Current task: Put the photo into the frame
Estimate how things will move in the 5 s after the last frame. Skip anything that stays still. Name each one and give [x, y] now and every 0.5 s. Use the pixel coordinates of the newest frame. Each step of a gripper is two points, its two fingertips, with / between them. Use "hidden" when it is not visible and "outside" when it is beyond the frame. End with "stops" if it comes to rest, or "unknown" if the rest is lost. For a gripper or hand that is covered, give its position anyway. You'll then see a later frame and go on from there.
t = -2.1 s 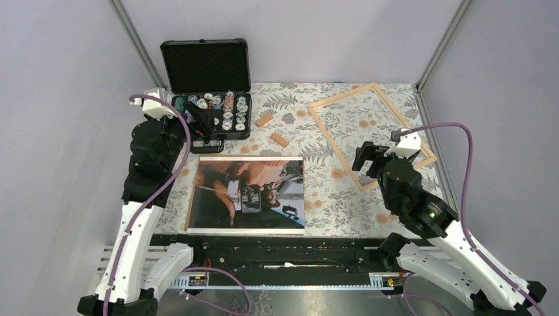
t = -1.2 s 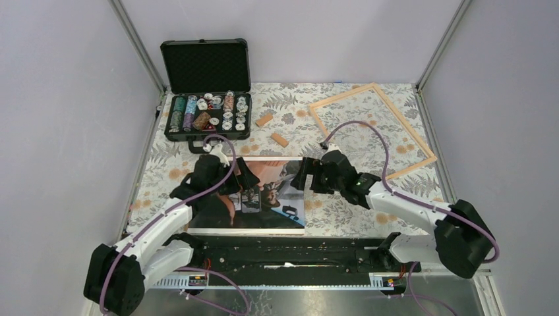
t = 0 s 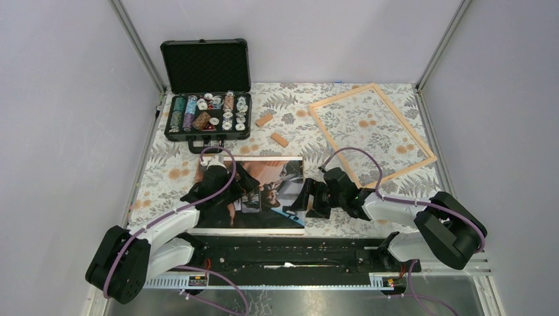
clear plastic sheet: [247, 195] [247, 195] [247, 195] [247, 195] [247, 195] [247, 195] [247, 195] [248, 194] [253, 192] [265, 188] [306, 160]
robot's left gripper: [241, 193]/[258, 183] [240, 193]/[257, 183] [242, 193]/[259, 183] [244, 193]/[260, 183] [245, 193]/[261, 183] [245, 193]/[261, 184] [245, 193]/[261, 184] [244, 194]/[261, 185] [246, 190]/[263, 185] [246, 174]/[263, 171] [253, 178]/[269, 174]
robot's right gripper: [291, 208]/[305, 214] [292, 208]/[304, 217] [294, 210]/[308, 219] [290, 210]/[303, 219] [291, 208]/[303, 217] [291, 208]/[303, 217] [288, 204]/[297, 212] [284, 196]/[291, 201] [286, 192]/[286, 192] [303, 191]/[303, 191] [337, 175]/[337, 175]

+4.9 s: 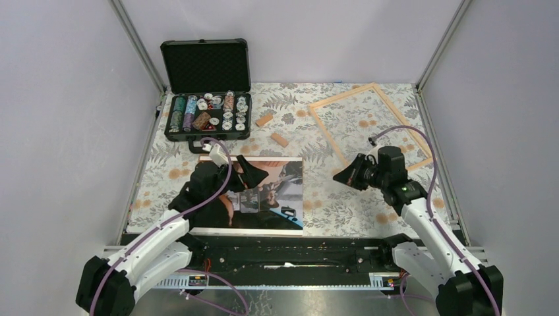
clear plastic sheet: [300, 164] [339, 139] [350, 134] [361, 128] [366, 130] stops
robot's left gripper: [251, 177]/[267, 173] [266, 195]/[281, 193] stops
robot's right gripper: [335, 177]/[335, 177] [357, 152]/[357, 152] [374, 138]/[374, 138] [382, 144]/[382, 144] [388, 148]/[388, 148] [387, 155]/[387, 155] [387, 157]/[387, 157] [387, 158]/[387, 158] [388, 160]/[388, 160] [387, 160]/[387, 160] [378, 159]/[379, 164]

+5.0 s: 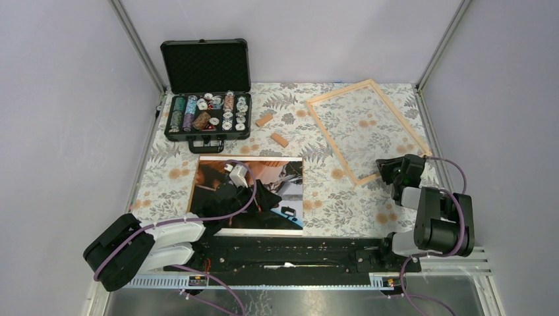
robot's right gripper: [378, 159]/[379, 164] [378, 147]/[379, 153] [376, 149]/[376, 150] [376, 148]/[376, 148] [375, 145]/[375, 145] [370, 143]/[370, 143] [371, 145]/[371, 145] [370, 146]/[370, 146] stops

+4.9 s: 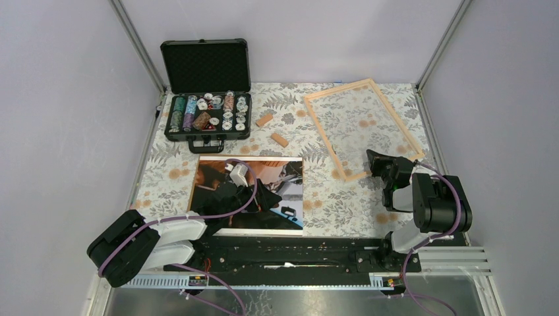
wooden picture frame: [362, 127] [362, 127] [362, 127] [362, 127] [362, 127] [362, 128] [362, 136] [364, 144] stops
clear plastic sheet: [361, 127] [361, 127] [361, 127] [361, 127] [361, 127] [361, 128] [362, 136] [363, 144] [365, 148] [367, 145] [373, 128]
robot's right gripper: [369, 150]/[369, 150] [369, 149]/[369, 149] [369, 150]/[369, 150] [368, 151]/[367, 154] [362, 145]/[365, 162] [357, 149]/[367, 167] [361, 159]/[370, 178] [369, 174]/[375, 193] [374, 175]/[375, 178] [382, 158]/[382, 158] [383, 113]/[383, 113]

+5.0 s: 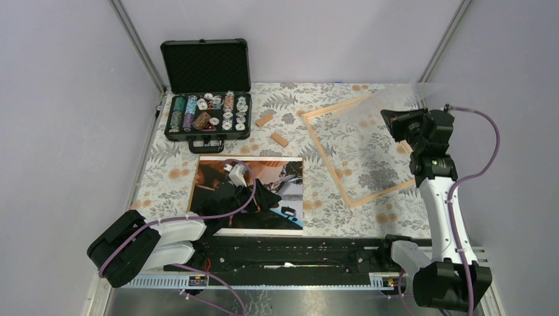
clear plastic sheet: [373, 127] [370, 113] [357, 139] [361, 145] stops
robot's right gripper: [383, 111]/[383, 111] [382, 91]/[382, 91] [370, 154]/[370, 154] [370, 166]/[370, 166] [373, 167]/[373, 167] [375, 172]/[375, 172] [375, 174]/[375, 174] [375, 174]/[375, 174] [374, 175]/[374, 175] stops

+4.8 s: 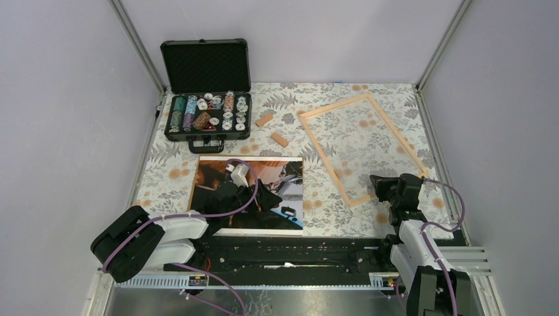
robot's left gripper: [266, 199]/[281, 198] [267, 199]/[281, 198] [267, 199]/[281, 198] [267, 199]/[282, 198] [267, 197]/[282, 197] [267, 197]/[281, 196] [267, 196]/[281, 195] [267, 196]/[281, 195] [267, 196]/[281, 195] [266, 196]/[280, 195] [253, 190]/[271, 184]
robot's right gripper: [371, 176]/[371, 176] [370, 176]/[370, 176] [369, 175]/[369, 177] [365, 165]/[371, 186] [355, 171]/[367, 191] [353, 172]/[367, 192] [355, 179]/[372, 198] [336, 179]/[353, 195] [342, 171]/[361, 186] [325, 162]/[344, 170] [295, 193]/[308, 199]

